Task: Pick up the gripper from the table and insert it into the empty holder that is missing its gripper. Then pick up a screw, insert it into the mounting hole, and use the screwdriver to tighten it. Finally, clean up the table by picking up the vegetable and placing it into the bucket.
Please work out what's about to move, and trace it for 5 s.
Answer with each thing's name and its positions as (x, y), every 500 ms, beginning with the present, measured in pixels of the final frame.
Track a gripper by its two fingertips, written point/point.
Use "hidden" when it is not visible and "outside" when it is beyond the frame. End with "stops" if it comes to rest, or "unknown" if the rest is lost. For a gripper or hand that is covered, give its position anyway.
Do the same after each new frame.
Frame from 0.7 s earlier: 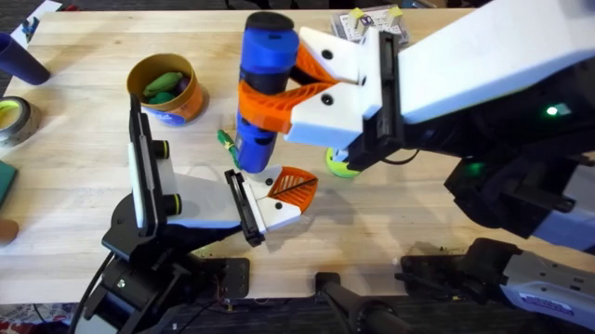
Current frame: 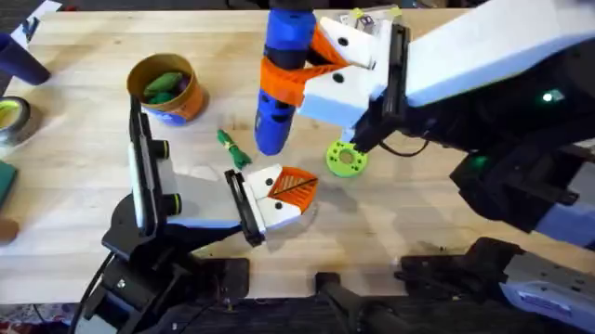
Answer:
blue electric screwdriver: (283, 74) (285, 61) (287, 58) (290, 69) (286, 78) (280, 84) (277, 87) (275, 89) (274, 89) stops
robot's right gripper: (264, 51)/(264, 50) (268, 21)/(268, 21) outside (270, 30)/(270, 30) (261, 49)/(261, 49) (255, 60)/(255, 60) (253, 62)/(254, 62) (251, 65)/(251, 64) stops

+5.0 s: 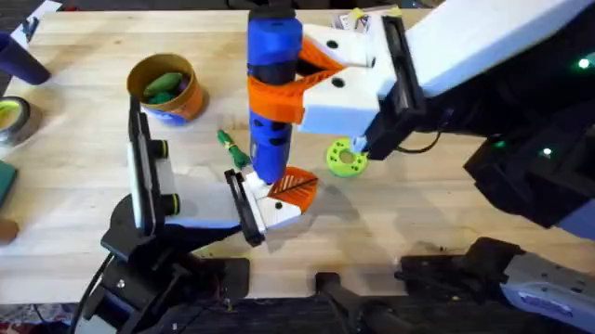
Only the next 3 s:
blue electric screwdriver: (271, 93) (310, 65) (352, 66) (387, 107) (381, 125) stops
lime green ring with holes: (346, 158) (346, 158) (346, 158) (346, 158) (346, 158) (344, 164) (340, 173)
robot's right gripper: (247, 68)/(247, 67) (258, 26)/(258, 25) (356, 37)/(356, 36) (371, 89)/(371, 89) (351, 118)/(351, 117) (356, 123)/(356, 122) (339, 131)/(351, 91)

